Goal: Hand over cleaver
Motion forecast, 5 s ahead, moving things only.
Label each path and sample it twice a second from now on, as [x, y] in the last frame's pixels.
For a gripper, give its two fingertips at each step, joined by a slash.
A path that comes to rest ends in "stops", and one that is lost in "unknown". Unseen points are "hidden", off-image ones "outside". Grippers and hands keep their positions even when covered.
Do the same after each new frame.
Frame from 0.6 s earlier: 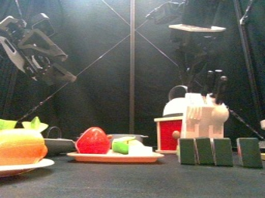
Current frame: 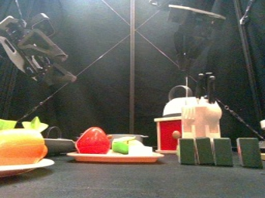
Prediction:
toy cleaver with black handle: [186, 82] [178, 70] [170, 57] [162, 45] [132, 27] [126, 6] [113, 2] [106, 3] [102, 3] hidden hidden
left gripper: [67, 57]/[76, 79] [67, 56]/[76, 78] [67, 55]/[76, 77] [67, 54]/[76, 76] [68, 15]/[82, 42] [85, 12]/[94, 42] [94, 1]/[103, 33] [90, 0]/[104, 14] [93, 0]/[104, 6] [96, 0]/[100, 0] [96, 0]/[99, 2]
right gripper: [182, 69]/[189, 70] [177, 55]/[184, 55] [173, 40]/[179, 40] [168, 26]/[173, 25] [144, 9]/[149, 10] outside outside outside outside outside outside

